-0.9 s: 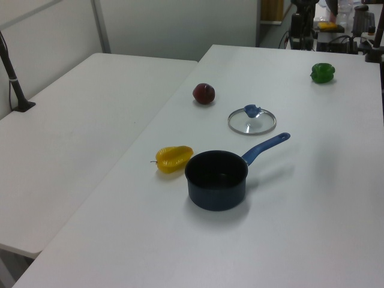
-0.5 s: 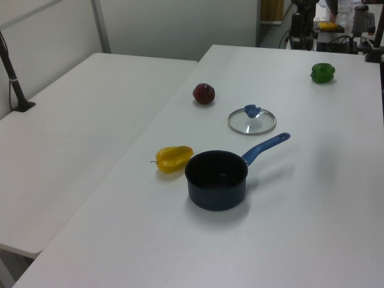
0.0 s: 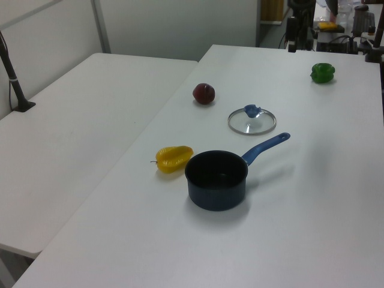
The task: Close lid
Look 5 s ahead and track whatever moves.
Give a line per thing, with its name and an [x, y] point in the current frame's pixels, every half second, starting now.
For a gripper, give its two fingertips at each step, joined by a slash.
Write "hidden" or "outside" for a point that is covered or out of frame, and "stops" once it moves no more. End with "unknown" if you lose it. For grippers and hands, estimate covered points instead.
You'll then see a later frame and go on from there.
glass lid with blue knob: [252, 120] [252, 120] [252, 120] [252, 120] [253, 120] [251, 117] [240, 103] [215, 105] [212, 130] [213, 150] [215, 163]
gripper: [302, 41]/[292, 52] [280, 68]/[264, 78] [266, 94]/[250, 103] [263, 105]/[247, 114] [261, 109]/[249, 116] [259, 108]/[249, 114] [247, 92]/[237, 98] [223, 91]/[214, 98] [218, 117]/[211, 127] [218, 135]/[213, 147] [219, 148]/[215, 160]

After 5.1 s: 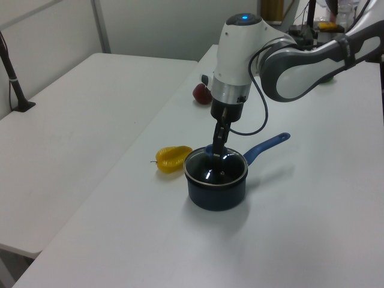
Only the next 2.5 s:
gripper: [219, 149]/[215, 161] [219, 150]/[216, 163] [220, 152]/[216, 165] [218, 139]/[213, 158] [241, 79]/[232, 93] [281, 47]/[272, 59]

